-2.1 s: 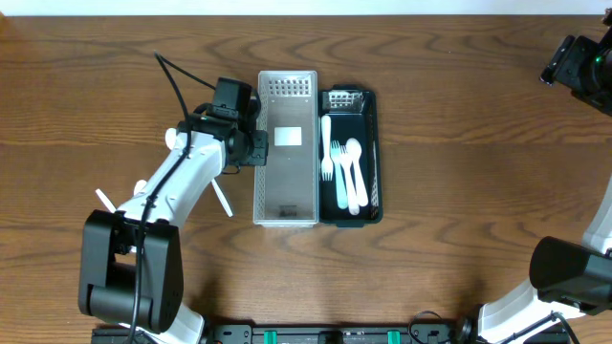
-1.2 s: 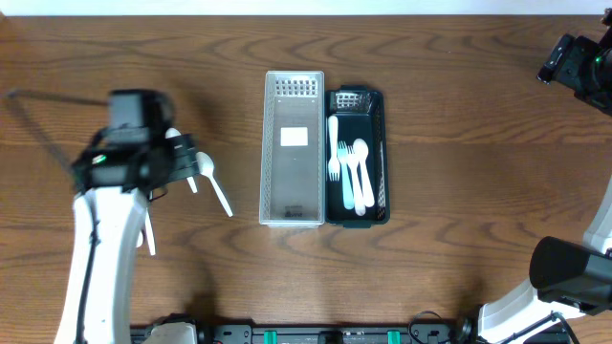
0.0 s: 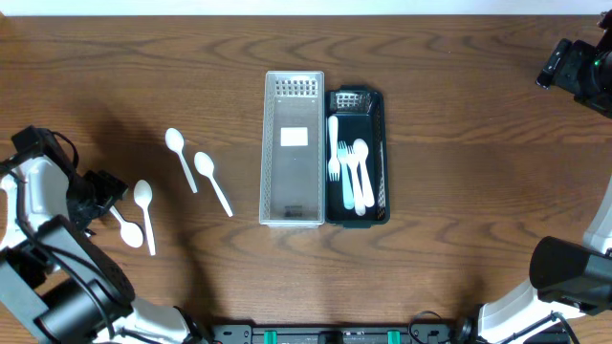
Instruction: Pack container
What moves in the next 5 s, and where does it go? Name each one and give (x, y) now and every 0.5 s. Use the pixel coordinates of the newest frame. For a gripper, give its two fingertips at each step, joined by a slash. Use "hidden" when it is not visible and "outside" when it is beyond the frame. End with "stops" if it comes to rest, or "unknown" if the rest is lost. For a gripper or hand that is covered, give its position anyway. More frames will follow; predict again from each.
white plastic spoon: (121, 220) (121, 220) (121, 220) (125, 225) (194, 172) (283, 175) (288, 182) stops
robot's left gripper: (94, 232)/(121, 199) (109, 234)/(131, 205) (118, 222)/(123, 216) (127, 222)/(127, 221) (195, 153)/(196, 153) (291, 163)/(292, 163) (279, 171)/(302, 180) (163, 132)/(207, 129) (104, 172)/(139, 151) (118, 186)/(146, 163) (130, 200)/(159, 181)

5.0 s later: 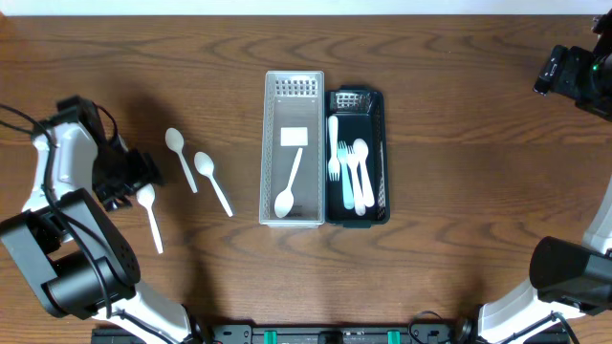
white plastic spoon: (149, 214) (149, 214) (150, 214) (155, 209) (186, 186) (267, 158) (287, 166) (282, 162) stops
robot's left gripper: (132, 204)/(162, 185) (147, 228)/(173, 213) (151, 216)/(155, 213) (153, 217)/(154, 216) (183, 167)/(184, 166) (281, 139)/(282, 140) (280, 158)/(300, 162) (187, 113)/(223, 108) (142, 144)/(175, 129) (160, 163)/(191, 150) (168, 169)/(193, 158)

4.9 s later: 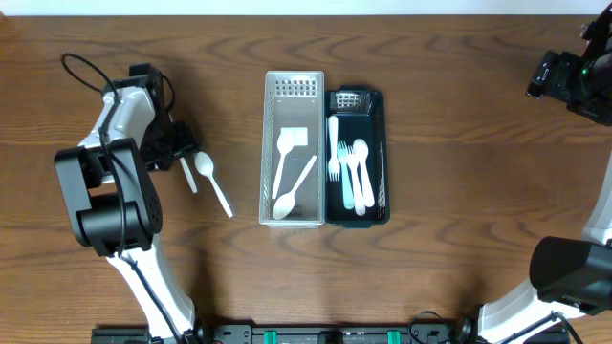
white plastic spoon: (181, 158) (181, 158) (178, 157) (255, 152) (299, 166) stops
white plastic spoon: (212, 181) (214, 182) (214, 182) (214, 182) (214, 182) (214, 182) (214, 182) (214, 182) (214, 182) (221, 176) (230, 170)
robot's left gripper: (166, 168)/(192, 157) (179, 165)/(186, 161) (180, 165)/(181, 164) (251, 138)/(253, 138) (306, 163)/(308, 164) (269, 142)/(288, 144) (167, 156)/(190, 145) (188, 187)/(217, 174) (196, 191)/(222, 180) (208, 185)/(210, 184) (220, 177)/(220, 177)

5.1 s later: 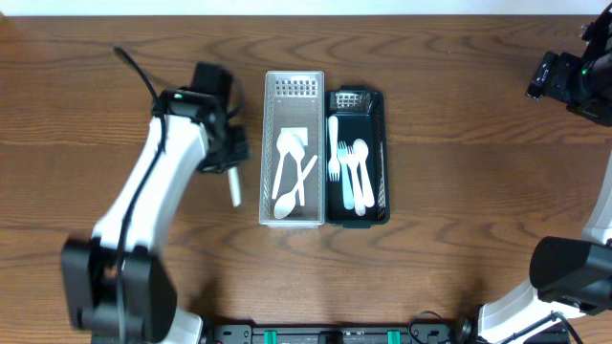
white plastic spoon: (231, 168) (291, 159) (307, 162) (312, 167) stops
robot's left gripper: (233, 159)/(234, 159) (301, 151)/(305, 151) (289, 151)/(301, 154) (153, 96)/(206, 83) (126, 91)/(181, 79) (128, 166)/(188, 157) (148, 219)/(202, 212) (151, 236)/(204, 229) stops
robot's right gripper: (530, 89)/(578, 109) (530, 89)/(578, 109) (528, 88)/(577, 108) (460, 40)/(515, 46) (452, 54)/(505, 57) (470, 116)/(529, 120) (459, 209)/(515, 213) (456, 220)/(510, 224) (456, 221)/(511, 225) (456, 203)/(512, 204) (448, 188)/(501, 188)

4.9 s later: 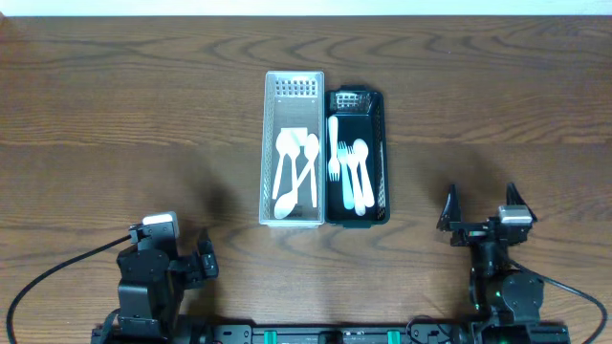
robot's left gripper: (151, 239)/(204, 232) (151, 239)/(204, 232) (152, 239)/(204, 232) (148, 229)/(200, 220) (158, 200)/(208, 195) stops

